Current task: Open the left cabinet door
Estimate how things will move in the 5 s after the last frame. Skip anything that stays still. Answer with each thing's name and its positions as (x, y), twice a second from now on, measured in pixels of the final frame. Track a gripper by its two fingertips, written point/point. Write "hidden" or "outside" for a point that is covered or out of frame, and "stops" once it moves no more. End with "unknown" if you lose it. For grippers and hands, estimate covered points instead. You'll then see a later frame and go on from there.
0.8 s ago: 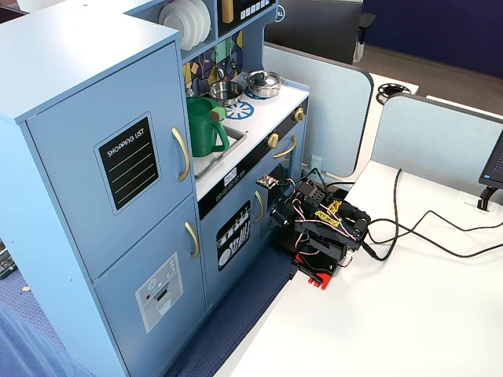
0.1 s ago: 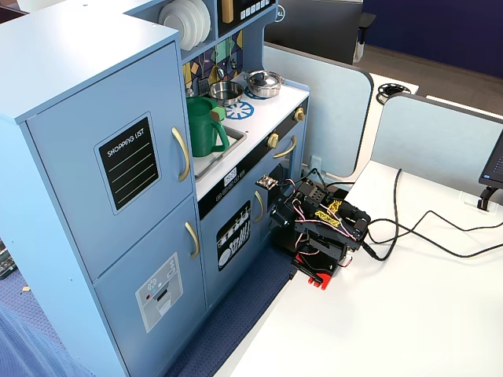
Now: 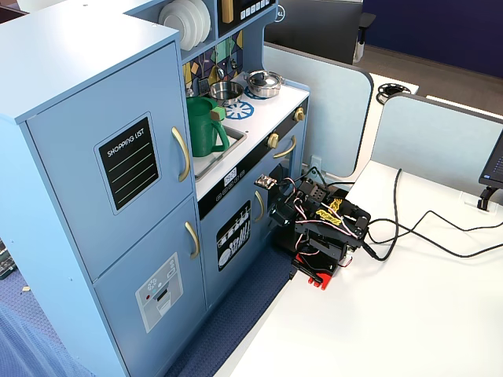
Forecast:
blue cabinet door with shopping list: (123, 159) (123, 159) (123, 159) (123, 159) (123, 159) (123, 159) (128, 162) (135, 167) (141, 170) (142, 173) (144, 175)
black robot gripper: (268, 225)/(270, 229) (240, 190)/(240, 196) (223, 169)/(221, 179) (205, 148)/(203, 163) (196, 148)/(194, 164) (189, 154)/(188, 169) (183, 169)/(184, 186) (201, 175)/(201, 195) (213, 176)/(211, 197) (208, 174)/(206, 194) (202, 171)/(201, 190)

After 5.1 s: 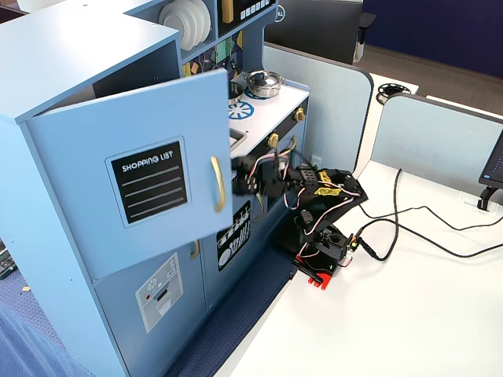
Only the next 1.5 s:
blue cabinet door with shopping list: (145, 175) (149, 183) (151, 187) (151, 187)
black robot gripper: (201, 170)/(200, 189) (202, 167)/(201, 183) (215, 180)/(215, 192) (233, 203)/(234, 210)

